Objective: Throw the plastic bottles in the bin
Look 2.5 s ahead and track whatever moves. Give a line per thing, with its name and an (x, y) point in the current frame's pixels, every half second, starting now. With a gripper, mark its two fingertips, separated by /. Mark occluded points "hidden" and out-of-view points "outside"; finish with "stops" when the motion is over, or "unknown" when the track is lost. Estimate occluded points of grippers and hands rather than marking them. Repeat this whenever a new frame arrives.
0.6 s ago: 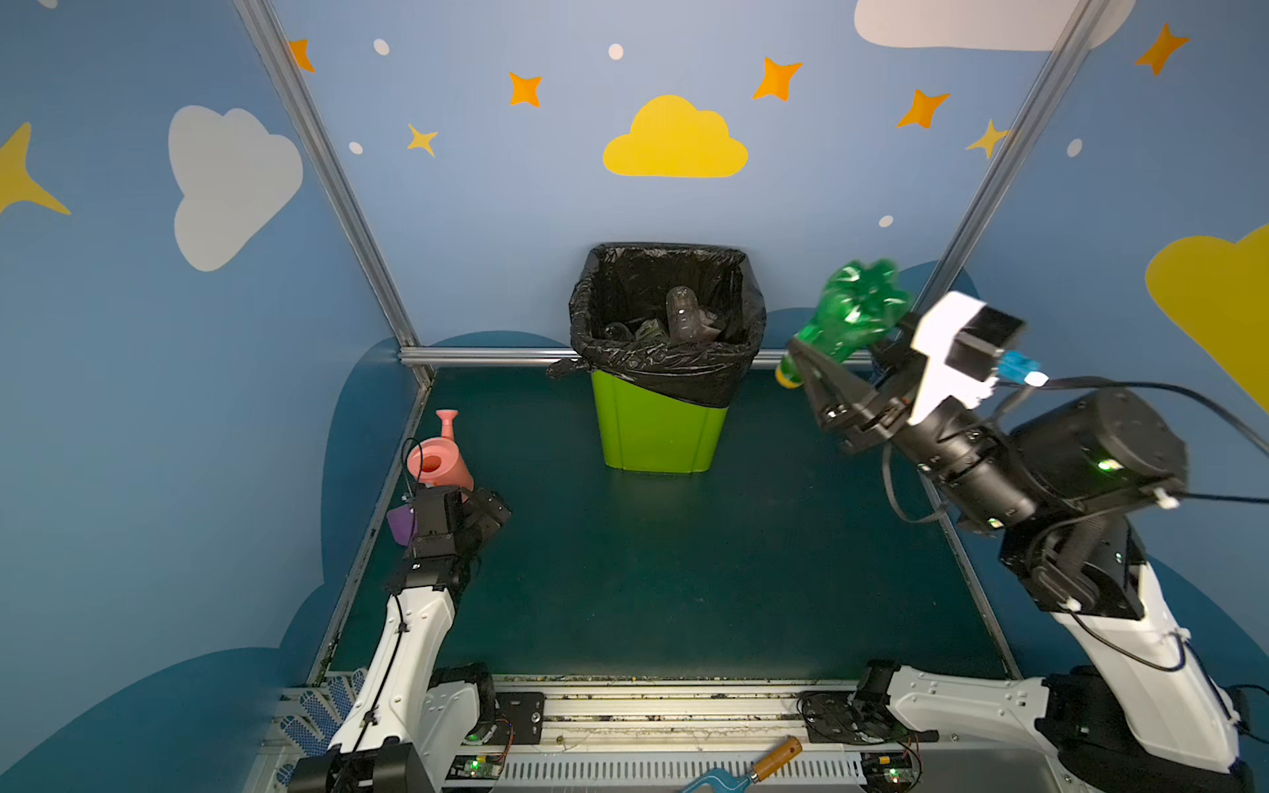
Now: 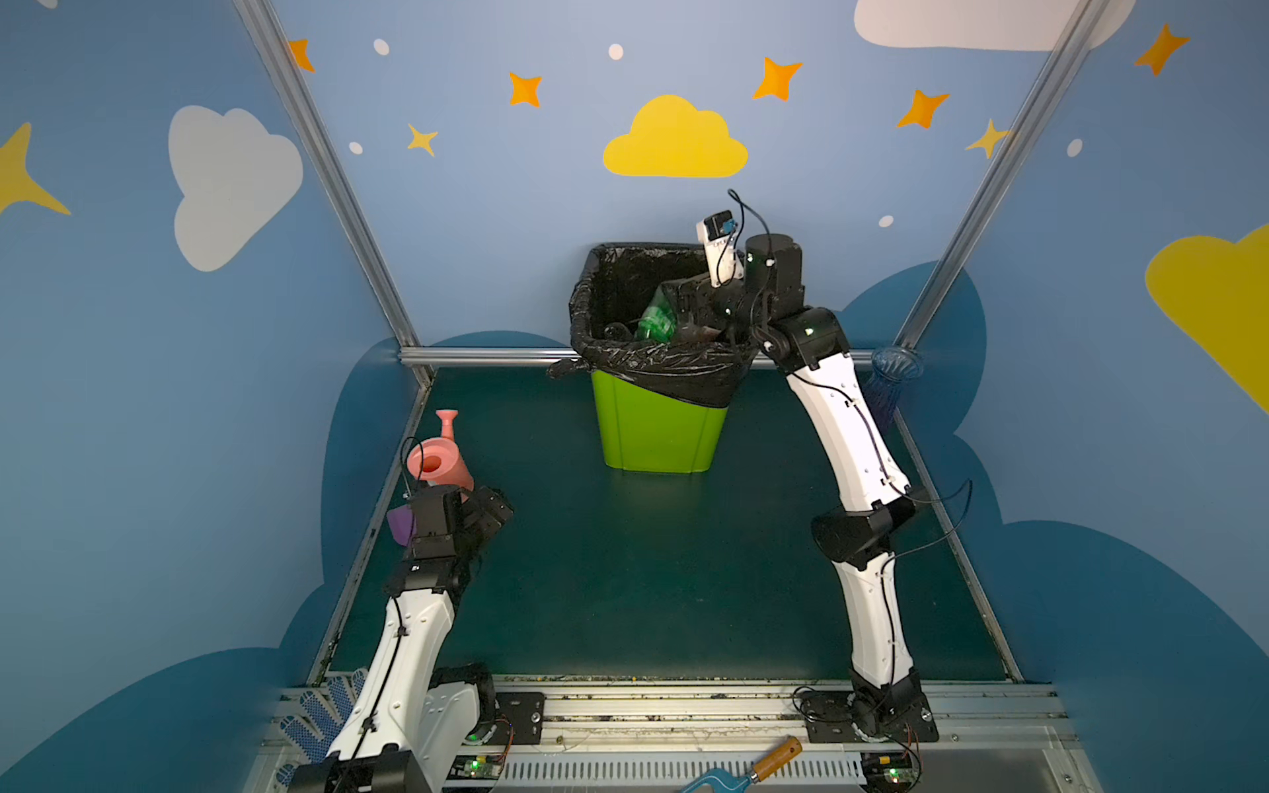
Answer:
green plastic bottle: (660, 317) (639, 328) (623, 337) stops
left gripper: (510, 515)/(494, 492) (507, 510)/(493, 486) (510, 504)/(496, 481) (525, 495)/(512, 476) (516, 495)/(508, 479) (527, 501)/(517, 482)
right gripper: (662, 289)/(674, 333) (739, 415)/(746, 420) (801, 515)/(803, 490) stops

